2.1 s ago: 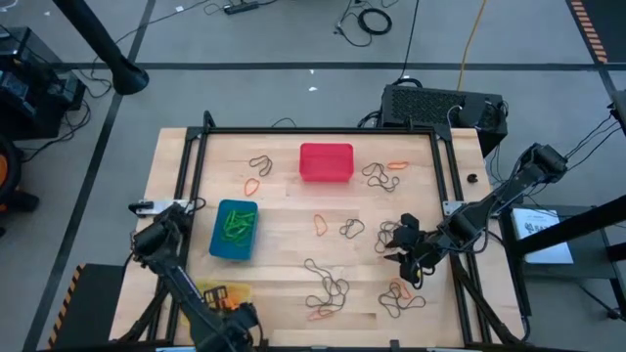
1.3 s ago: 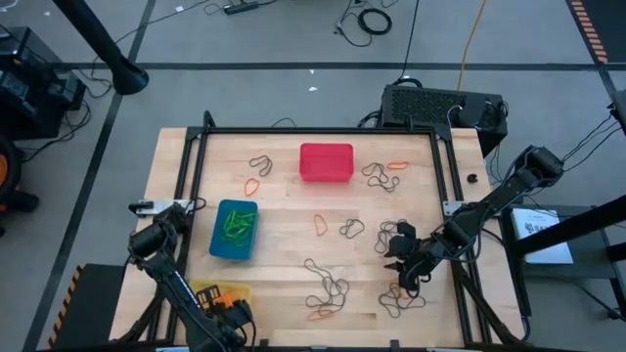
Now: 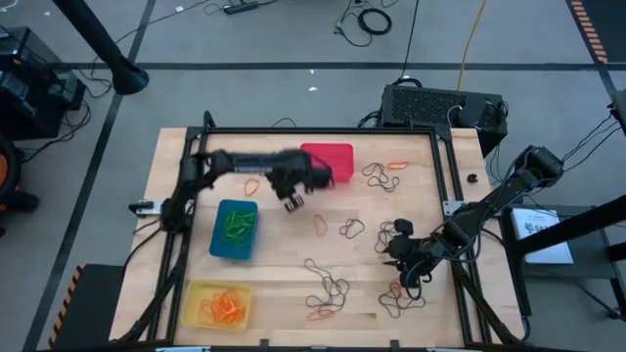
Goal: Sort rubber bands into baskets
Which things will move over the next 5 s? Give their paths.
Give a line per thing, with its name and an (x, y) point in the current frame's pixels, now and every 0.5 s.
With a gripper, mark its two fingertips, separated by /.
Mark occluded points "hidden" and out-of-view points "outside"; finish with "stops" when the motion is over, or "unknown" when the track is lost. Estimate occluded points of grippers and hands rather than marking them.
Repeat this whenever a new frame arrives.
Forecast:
pink plastic basket: (327, 162) (320, 168) stops
robot's left gripper: (272, 182)/(277, 190) (252, 187)/(256, 194) (261, 180)/(266, 187) (247, 161)/(253, 166) (251, 183)/(257, 187) (251, 192)/(257, 196) (258, 180)/(258, 180) (261, 211)/(261, 211) (236, 279)/(236, 279) (215, 306)/(215, 306) (208, 298)/(212, 303)

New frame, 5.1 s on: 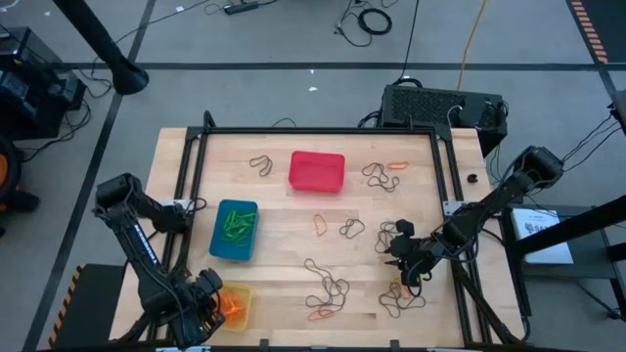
robot's left gripper: (208, 298)/(212, 304) (258, 287)/(261, 295) (333, 300)/(332, 310) (337, 323)/(336, 332) (321, 311)/(321, 320) (316, 307)/(316, 316) (317, 309)/(317, 310) (316, 301)/(316, 302) (280, 290)/(280, 290) (221, 294)/(222, 294) (210, 299)/(212, 302)
robot's right gripper: (386, 263)/(385, 253) (385, 263)/(384, 254) (387, 267)/(387, 258) (384, 278)/(383, 269) stops

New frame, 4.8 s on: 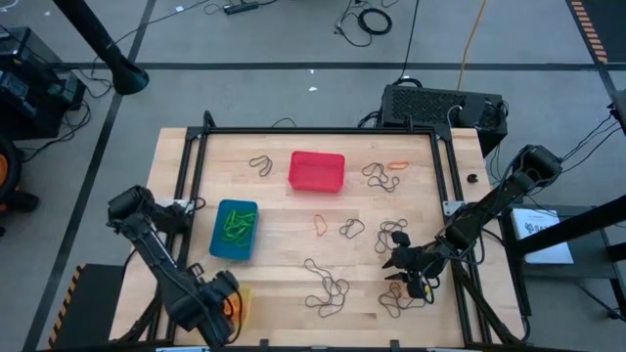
robot's left gripper: (212, 299)/(213, 300) (209, 297)/(213, 304) (262, 274)/(267, 281) (323, 243)/(324, 252) (327, 225)/(328, 232) (322, 228)/(323, 235) (320, 234)/(320, 234) (321, 237)/(321, 238) (278, 262)/(278, 262) (241, 287)/(241, 288) (218, 312)/(218, 312)
robot's right gripper: (386, 278)/(383, 269) (386, 279)/(383, 269) (386, 279)/(383, 269) (398, 295)/(395, 287) (403, 288)/(401, 279) (402, 282)/(399, 272) (399, 279)/(396, 270) (394, 275)/(392, 266) (384, 275)/(381, 265) (378, 283)/(375, 272) (371, 277)/(368, 266)

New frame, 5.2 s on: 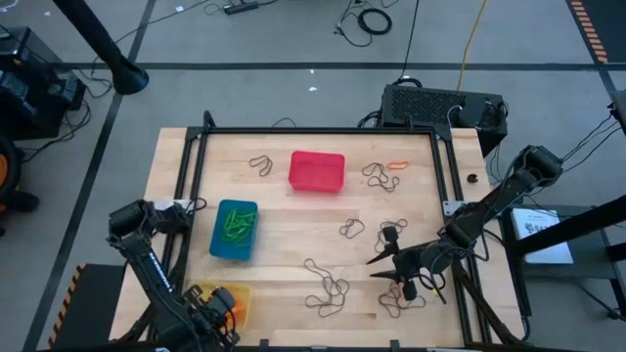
orange rubber band: (401, 288) (401, 288) (401, 288) (401, 288) (401, 288) (401, 288) (401, 288) (397, 282) (384, 269) (372, 256) (366, 244)
robot's left gripper: (221, 315)/(221, 316) (221, 310)/(225, 313) (247, 289)/(250, 293) (295, 251)/(298, 255) (343, 259)/(343, 264) (347, 261)/(346, 266) (349, 262)/(349, 267) (354, 265)/(354, 270) (362, 246)/(363, 250) (362, 241)/(363, 245) (361, 240)/(362, 244)
robot's right gripper: (370, 275)/(367, 264) (370, 275)/(367, 265) (371, 275)/(368, 264) (399, 286)/(398, 277) (401, 281)/(403, 274) (398, 285)/(401, 277) (400, 286)/(402, 280) (396, 277)/(396, 277) (382, 258)/(382, 258) (371, 250)/(371, 250) (367, 240)/(367, 240)

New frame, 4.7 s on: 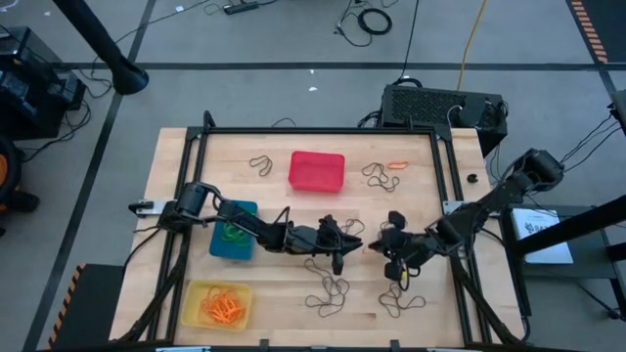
orange rubber band: (367, 250) (364, 244) (361, 242) (359, 243) (354, 238) hidden hidden hidden (224, 302) stops
robot's left gripper: (362, 241)/(363, 245) (360, 238)/(362, 242) (359, 240)/(361, 244) (358, 241)/(359, 242) (358, 240)/(358, 240) (316, 227)/(316, 227) (254, 228)/(254, 229) (231, 228)/(231, 228) (231, 230)/(236, 233) (270, 216)/(277, 222) (317, 215)/(322, 222)
robot's right gripper: (369, 246)/(369, 246) (366, 239)/(366, 239) (363, 237)/(363, 237) (362, 241)/(362, 241) (366, 247)/(366, 243) (372, 254)/(373, 244) (375, 266)/(374, 256) (375, 269)/(373, 260) (374, 268)/(372, 258) (367, 264)/(365, 254) (366, 224)/(367, 215)

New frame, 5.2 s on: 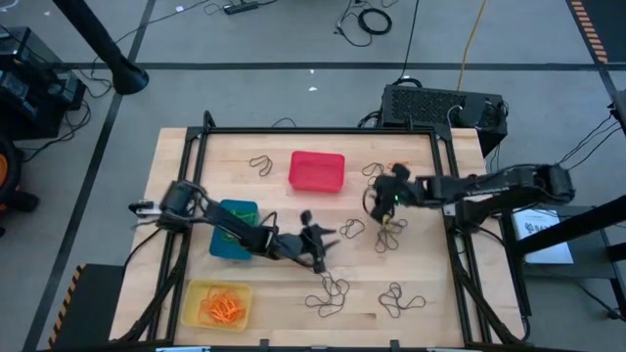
orange rubber band: (397, 165) hidden hidden hidden hidden hidden hidden hidden (367, 243) (364, 259) (364, 266)
robot's left gripper: (337, 231)/(340, 239) (348, 242)/(348, 251) (348, 242)/(348, 252) (348, 242)/(348, 252) (348, 242)/(348, 252) (348, 242)/(348, 252) (348, 242)/(348, 252) (348, 242)/(348, 252) (348, 247)/(348, 257) (355, 261)/(353, 270) (362, 262)/(360, 272)
robot's right gripper: (370, 197)/(374, 189) (385, 171)/(392, 166) (391, 169)/(398, 165) (394, 170)/(395, 169) (396, 165)/(396, 165) (390, 172)/(395, 169) (387, 175)/(394, 170) (391, 168)/(391, 168) (371, 219)/(371, 218) (365, 263)/(365, 263) (365, 270)/(365, 270)

